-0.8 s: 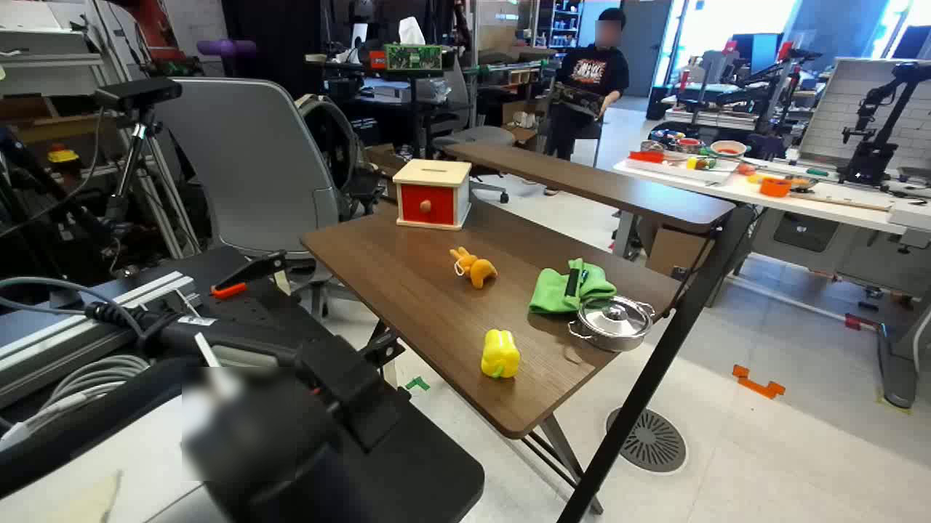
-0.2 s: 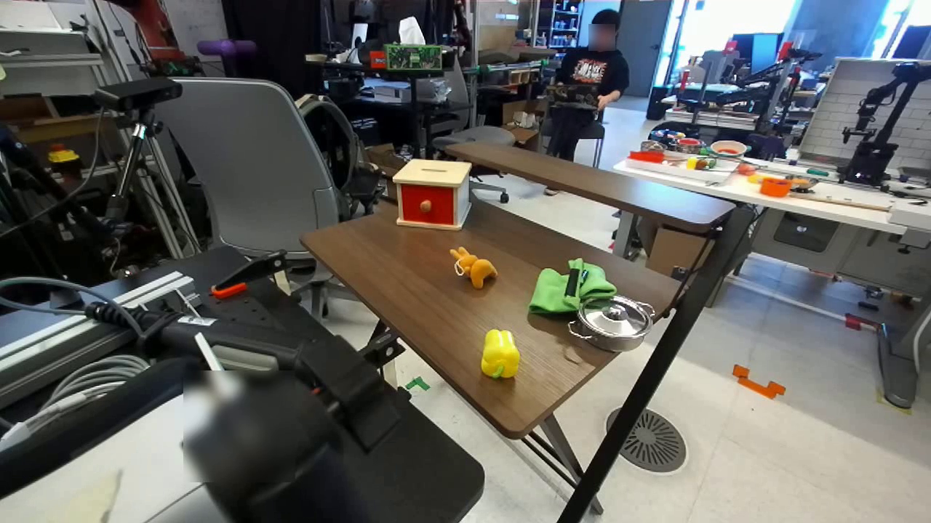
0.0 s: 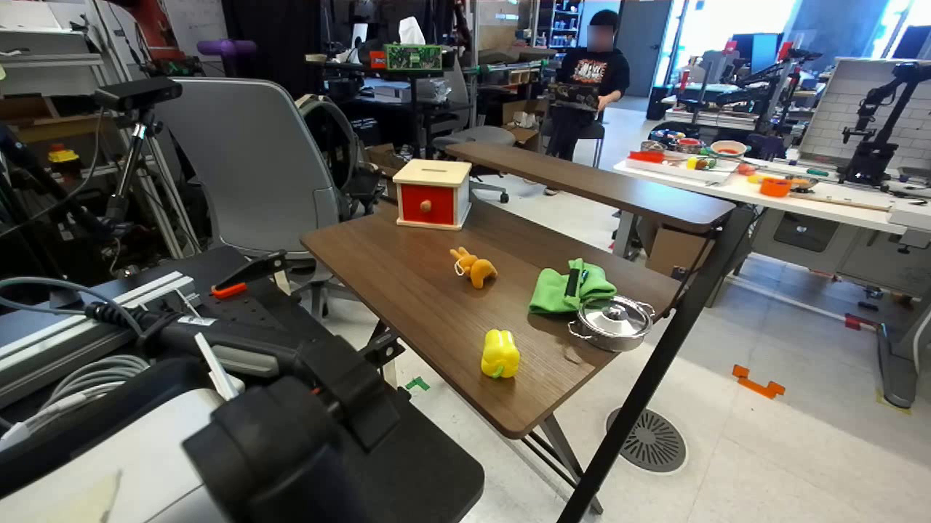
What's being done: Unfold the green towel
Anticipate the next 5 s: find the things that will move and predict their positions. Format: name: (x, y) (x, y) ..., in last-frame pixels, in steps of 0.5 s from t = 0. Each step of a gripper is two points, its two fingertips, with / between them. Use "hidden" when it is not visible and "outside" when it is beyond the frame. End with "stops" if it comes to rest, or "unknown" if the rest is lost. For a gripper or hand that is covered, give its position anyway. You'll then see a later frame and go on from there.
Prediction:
green towel: (570, 289) (570, 289) (570, 289) (570, 289) (570, 289) (570, 289) (570, 289) (570, 290) (558, 284) (545, 277) (532, 271)
robot gripper: outside (445, 99)/(531, 89) (505, 192)/(577, 190) (520, 218)/(587, 220) (534, 245)/(597, 250) (546, 268)/(605, 274) (560, 278)/(599, 283) (575, 286)/(584, 286) (541, 271)/(547, 271) (504, 254)/(509, 254) (469, 243)/(473, 243)

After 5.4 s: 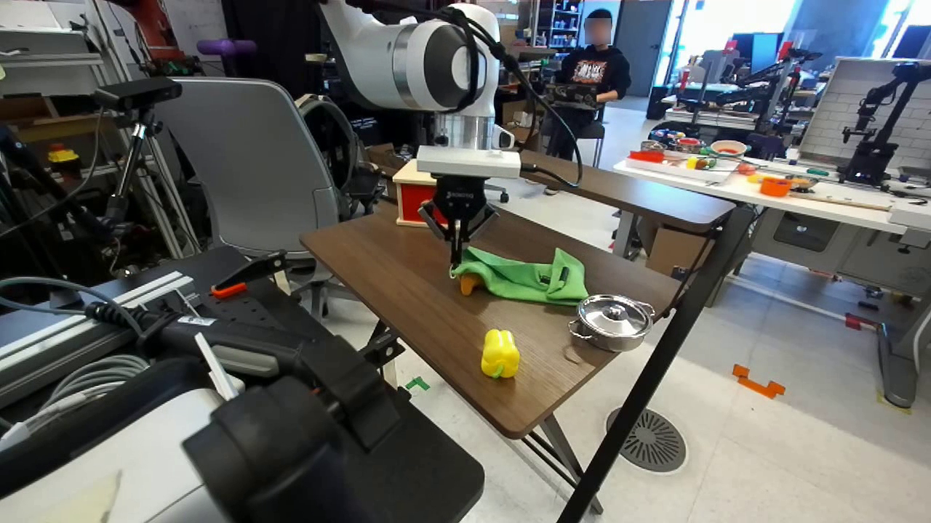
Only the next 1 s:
robot gripper: (454, 264)/(458, 264) (449, 260)/(471, 261) (436, 208)/(490, 214)

